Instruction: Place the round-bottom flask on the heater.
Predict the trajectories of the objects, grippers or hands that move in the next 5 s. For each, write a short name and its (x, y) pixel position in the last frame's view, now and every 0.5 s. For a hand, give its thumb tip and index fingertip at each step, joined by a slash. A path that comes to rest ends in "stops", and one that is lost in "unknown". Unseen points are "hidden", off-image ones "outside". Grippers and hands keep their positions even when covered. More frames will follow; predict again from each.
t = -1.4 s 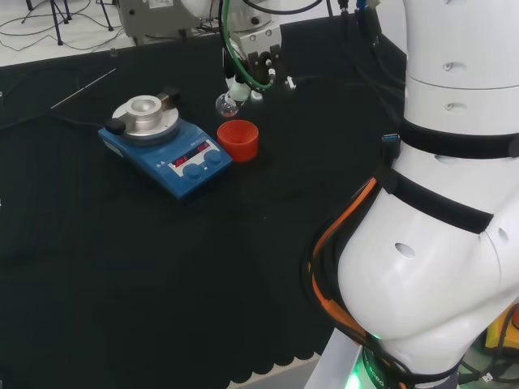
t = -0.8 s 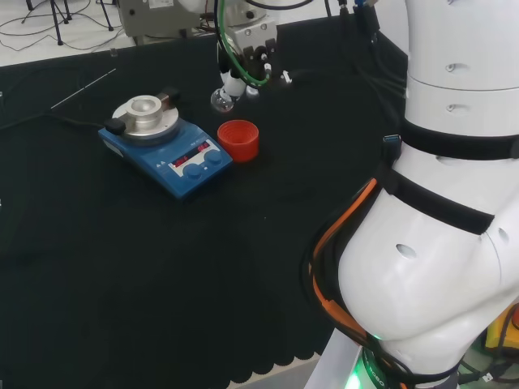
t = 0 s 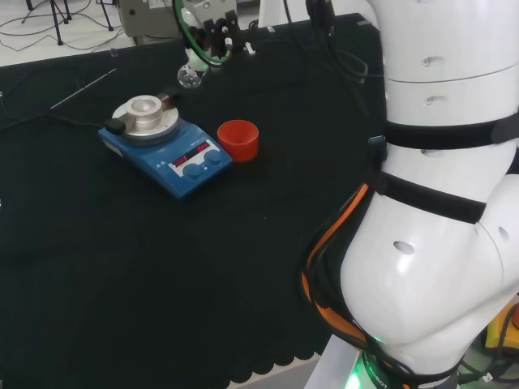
round-bottom glass flask: (194, 69) (169, 71) (159, 80) (150, 85) (148, 89) (146, 90) (142, 89) (144, 95) (140, 94) (140, 94) (143, 91)
five-fingered robot hand: (190, 55)/(204, 56) (165, 57)/(178, 59) (155, 65)/(167, 67) (147, 69)/(157, 71) (144, 72)/(155, 73) (141, 73)/(153, 74) (137, 72)/(148, 73) (137, 78)/(148, 78) (132, 75)/(144, 75) (132, 74)/(144, 74) (138, 70)/(150, 71)

